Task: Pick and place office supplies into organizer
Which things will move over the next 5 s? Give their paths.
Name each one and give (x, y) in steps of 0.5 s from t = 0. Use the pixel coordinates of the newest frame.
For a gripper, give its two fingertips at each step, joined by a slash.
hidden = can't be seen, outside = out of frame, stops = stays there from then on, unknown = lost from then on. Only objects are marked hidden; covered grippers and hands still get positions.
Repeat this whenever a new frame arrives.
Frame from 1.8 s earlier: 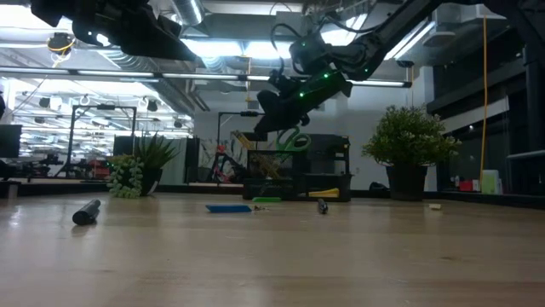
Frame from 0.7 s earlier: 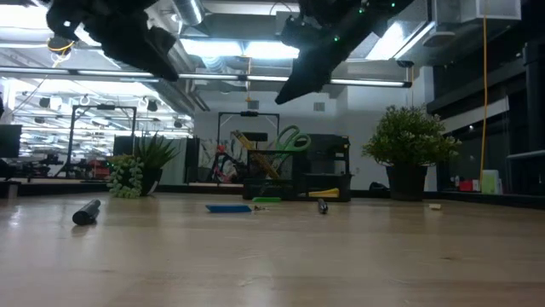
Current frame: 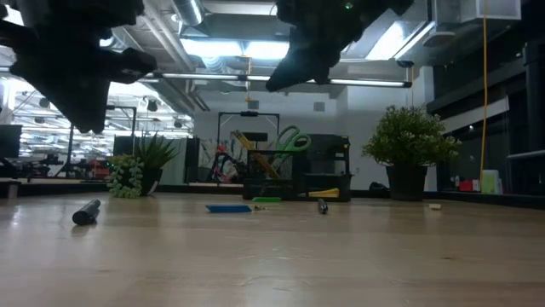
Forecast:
black marker: (87, 211) (87, 211) (69, 213) (85, 212) (106, 167) (131, 92) (165, 51) (224, 34) (254, 59) (270, 93) (268, 114)
robot's left gripper: (98, 132)/(89, 132) (107, 145)/(77, 148) (94, 210)/(62, 213) (91, 224)/(62, 226) (116, 171)/(111, 171) (153, 85)/(150, 84) (174, 33)/(171, 32) (228, 22)/(228, 21) (255, 53)/(255, 53) (273, 82)/(273, 81) (270, 108)/(271, 107)
robot's right gripper: (268, 88)/(268, 89) (258, 82)/(258, 83) (256, 60)/(256, 60) (258, 56)/(258, 56) (260, 61)/(260, 61) (261, 64)/(262, 65) (266, 73)/(266, 73) (277, 101)/(277, 101) (287, 121)/(287, 121) stops

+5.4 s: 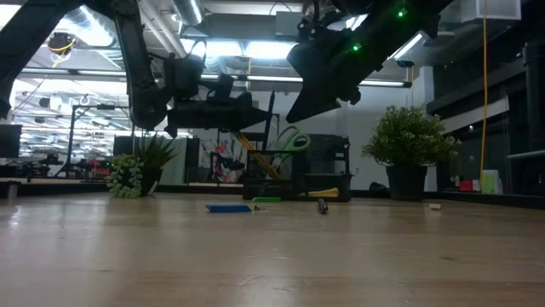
black marker: (268, 123) (269, 125) (270, 166) stops
robot's left gripper: (270, 117)/(271, 117) (270, 117)/(272, 116) (270, 115)/(273, 114) (278, 82)/(279, 80) (267, 77)/(267, 77) (245, 80)/(245, 80) (235, 51)/(235, 51) (242, 33)/(241, 33) (243, 25)/(243, 25) stops
robot's right gripper: (288, 121)/(288, 121) (288, 121)/(288, 121) (288, 120)/(288, 120) (288, 117)/(289, 117) (297, 95)/(297, 96) (380, 112)/(380, 112) (416, 133)/(416, 133) (441, 143)/(433, 144) (453, 174)/(432, 174) (452, 201)/(430, 197) (441, 201)/(421, 198)

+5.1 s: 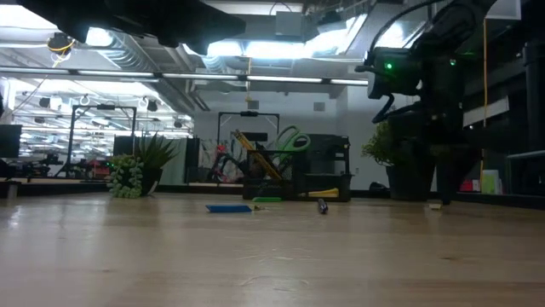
small white eraser: (435, 206) (435, 206) (435, 206) (435, 206) (434, 206) (413, 196) (369, 163) (325, 140) (289, 129) (283, 144) (278, 156)
robot's right gripper: (445, 205)/(424, 202) (449, 212)/(427, 208) (448, 212)/(426, 208) (447, 212)/(429, 209) (441, 211)/(432, 209) (424, 206)/(416, 205) (375, 169)/(369, 168) (311, 122)/(309, 121) (287, 128)/(286, 126) (276, 156)/(275, 155) (278, 156)/(278, 154)

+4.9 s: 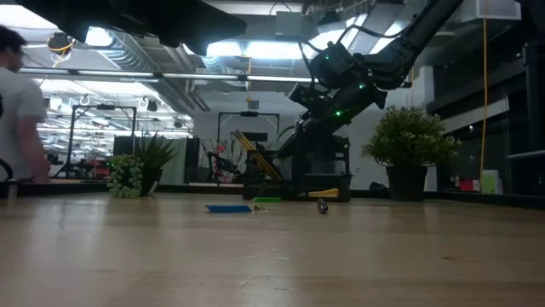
robot's left gripper: (245, 27)/(245, 27) (245, 27)/(245, 27) (245, 27)/(245, 27) (244, 35)/(244, 35) (233, 85)/(233, 85) (228, 98)/(228, 97) (226, 114)/(226, 112) (236, 122)/(237, 121) (249, 151)/(252, 147) (232, 169)/(235, 168) (224, 208)/(232, 210)
robot's right gripper: (278, 155)/(278, 154) (278, 156)/(278, 154) (277, 155)/(278, 153) (280, 144)/(280, 144) (293, 93)/(293, 93) (333, 79)/(333, 80) (345, 88)/(345, 88) (362, 113)/(362, 114) (371, 122)/(371, 122) stops

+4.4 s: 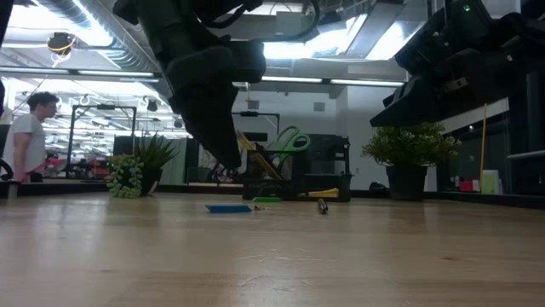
blue eraser: (228, 208) (228, 208) (228, 208) (228, 208) (228, 208) (227, 208) (225, 208) (228, 202) (246, 174) (265, 146) (274, 147)
robot's left gripper: (232, 167)/(235, 166) (225, 201)/(232, 204) (224, 213)/(234, 214) (224, 212)/(232, 215) (223, 214)/(230, 218) (225, 214)/(228, 217) (226, 214)/(227, 216) (230, 203)/(230, 205) (250, 152)/(250, 154) (277, 130)/(278, 132) (274, 137)/(275, 139)

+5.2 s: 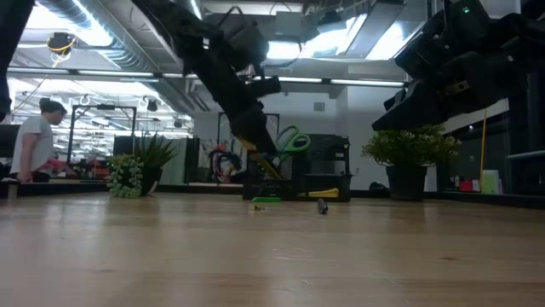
blue eraser: (274, 155) (274, 172) (274, 177) (273, 189) (272, 194) stops
robot's left gripper: (274, 150)/(275, 152) (270, 170)/(271, 173) (270, 173)/(270, 176) (270, 173)/(270, 176) (272, 165)/(273, 168) (274, 155)/(273, 157) (269, 160)/(270, 161) (266, 187)/(268, 189) (264, 191)/(267, 193) (263, 201)/(266, 204) (260, 205)/(263, 207)

